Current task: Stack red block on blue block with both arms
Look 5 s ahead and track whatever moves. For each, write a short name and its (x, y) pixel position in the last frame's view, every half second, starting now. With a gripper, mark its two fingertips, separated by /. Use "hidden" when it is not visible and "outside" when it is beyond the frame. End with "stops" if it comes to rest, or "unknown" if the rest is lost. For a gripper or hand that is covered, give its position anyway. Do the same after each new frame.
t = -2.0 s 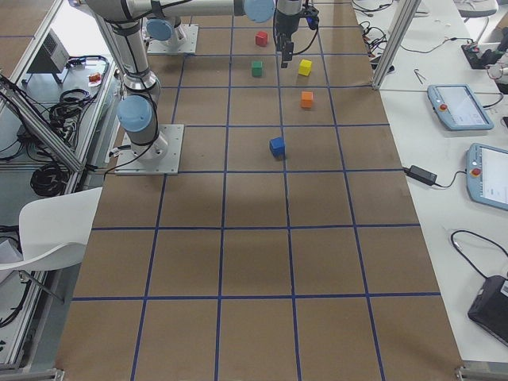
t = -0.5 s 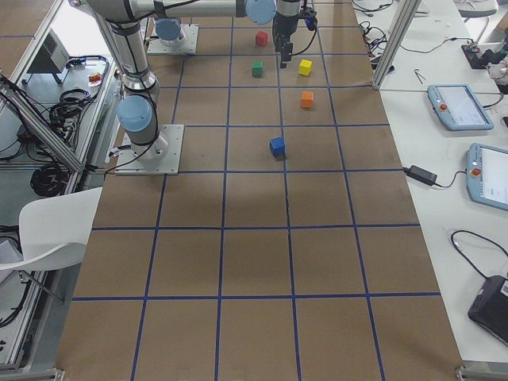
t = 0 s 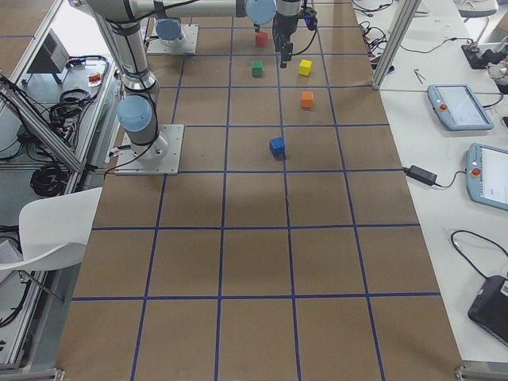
red block: (261, 38) (262, 38) (263, 38) (270, 45) (278, 53) (278, 67) (274, 84) (272, 90) (272, 93) stops
robot's left gripper: (262, 22)/(256, 31) (264, 31)/(259, 40) (263, 34)/(260, 40) (271, 33)/(269, 40) (278, 44)/(278, 49) (283, 67)/(283, 73) (277, 83)/(275, 90) (271, 88)/(269, 95) (272, 77)/(270, 89) (284, 34)/(284, 46) outside/(287, 4)
robot's right gripper: (278, 52)/(283, 68) (277, 53)/(282, 68) (277, 53)/(282, 68) (277, 53)/(282, 68) (277, 53)/(282, 68) (277, 53)/(282, 68) (277, 53)/(282, 68) (277, 53)/(282, 68) (277, 54)/(282, 69) (273, 59)/(277, 74) (275, 65)/(276, 80)

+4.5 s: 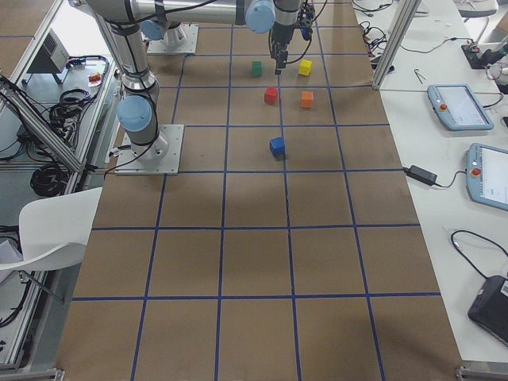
red block: (271, 95) (271, 95) (271, 95) (271, 95) (271, 95) (271, 95) (271, 95) (272, 93) (275, 99) (278, 109) (282, 119)
robot's left gripper: (283, 35)/(283, 47) outside/(287, 5) outside outside/(273, 2) outside/(270, 5) outside/(268, 5) outside/(266, 7) stops
robot's right gripper: (273, 59)/(277, 74) (275, 65)/(276, 80) (274, 68)/(274, 82) (272, 74)/(272, 88) (273, 80)/(272, 94) (272, 84)/(271, 97) (271, 87)/(269, 99) (267, 90)/(266, 98) (272, 89)/(272, 97) (275, 99)/(277, 108) (275, 117)/(280, 126)

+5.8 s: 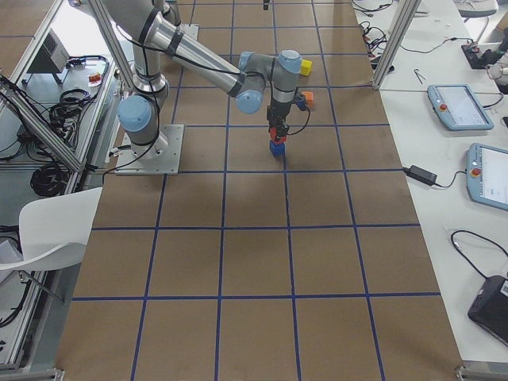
robot's right gripper: (271, 133)/(276, 141) (269, 134)/(275, 142) (270, 133)/(276, 143) (271, 129)/(280, 143) (277, 112)/(285, 127) (277, 70)/(284, 85) (275, 51)/(281, 66) stops

